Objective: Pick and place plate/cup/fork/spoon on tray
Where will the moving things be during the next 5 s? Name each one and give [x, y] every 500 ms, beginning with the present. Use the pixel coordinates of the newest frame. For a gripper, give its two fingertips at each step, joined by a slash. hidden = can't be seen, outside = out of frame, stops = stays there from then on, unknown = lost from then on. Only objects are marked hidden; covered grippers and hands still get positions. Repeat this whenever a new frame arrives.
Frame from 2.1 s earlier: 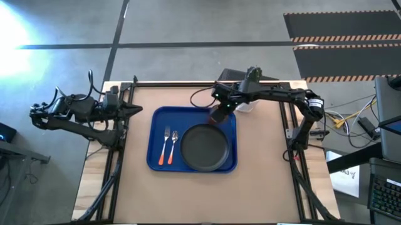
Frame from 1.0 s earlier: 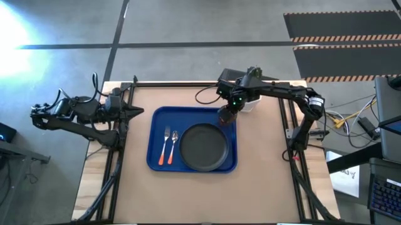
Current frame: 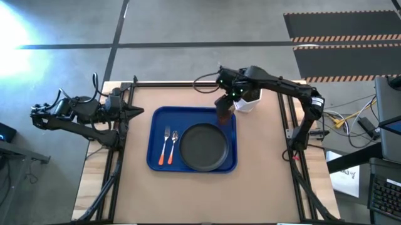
blue tray: [192, 139] [192, 139] [192, 139] [192, 139] [193, 140] [197, 144] [201, 148] stops
dark round plate: [204, 148] [204, 148] [204, 148] [204, 148] [205, 148] [209, 151] [212, 154] stops
orange-handled fork: [164, 146] [164, 146] [164, 146] [164, 146] [165, 147] [169, 152] [172, 157] stops
orange-handled spoon: [173, 147] [173, 147] [173, 147] [173, 147] [174, 148] [177, 152] [181, 157] stops
robot's left gripper: [146, 111]/[146, 111] [150, 113]/[150, 113] [152, 107]/[152, 107] [165, 106]/[165, 106] [163, 104]/[163, 104] [164, 109]/[164, 109] [167, 116]/[167, 116] [172, 106]/[172, 106] [158, 97]/[158, 97] [156, 99]/[156, 99] [164, 101]/[164, 101]
robot's right gripper: [224, 102]/[227, 99] [218, 88]/[220, 86] [210, 102]/[211, 100] [209, 118]/[209, 118] [209, 122]/[209, 122] [209, 121]/[209, 121] [209, 120]/[209, 120] [214, 110]/[214, 110] [225, 85]/[225, 85] [219, 84]/[219, 84] [203, 98]/[203, 98]

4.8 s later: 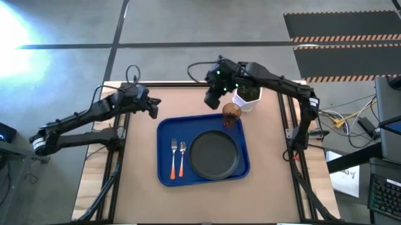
amber translucent cup: [231, 116] [231, 116] [231, 116] [231, 116] [231, 116] [233, 122] [235, 128] stops
blue tray: [202, 150] [202, 150] [202, 150] [202, 150] [202, 150] [204, 155] [204, 161] stops
dark round plate: [214, 155] [214, 155] [214, 155] [214, 155] [214, 155] [215, 161] [215, 168] stops
orange-handled fork: [174, 159] [174, 159] [174, 159] [174, 159] [174, 159] [174, 163] [173, 169] stops
orange-handled spoon: [182, 159] [182, 159] [182, 159] [182, 159] [182, 159] [182, 164] [182, 169] stops
robot's left gripper: [159, 101]/[159, 101] [183, 104]/[183, 104] [205, 101]/[205, 101] [205, 108]/[205, 108] [206, 111]/[206, 111] [210, 118]/[210, 118] [211, 124]/[211, 124] [209, 115]/[209, 115] [160, 100]/[160, 100] [144, 118]/[144, 118] [128, 129]/[128, 129]
robot's right gripper: [208, 91]/[208, 91] [202, 113]/[202, 113] [214, 140]/[214, 140] [217, 146]/[217, 146] [217, 147]/[217, 147] [216, 148]/[216, 148] [216, 148]/[216, 148] [218, 148]/[218, 148] [230, 136]/[230, 136] [249, 125]/[249, 125] [265, 126]/[265, 126]

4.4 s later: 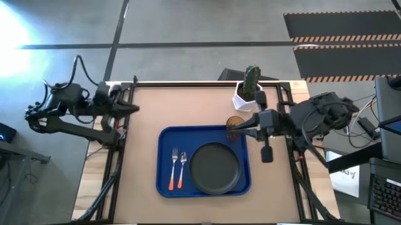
robot's left gripper: [145, 110]/[145, 110] [132, 128]/[132, 128] [124, 134]/[124, 134] [119, 137]/[119, 137] [115, 147]/[115, 147] [128, 153]/[128, 153] [149, 148]/[149, 148] [153, 150]/[153, 150] stops
robot's right gripper: [243, 126]/[243, 126] [263, 125]/[263, 125] [268, 133]/[268, 133] [268, 140]/[268, 140] [272, 146]/[272, 146] [277, 140]/[277, 140] [271, 138]/[271, 138] [266, 141]/[266, 141] [267, 128]/[267, 128] [267, 126]/[267, 126] [259, 131]/[259, 131]

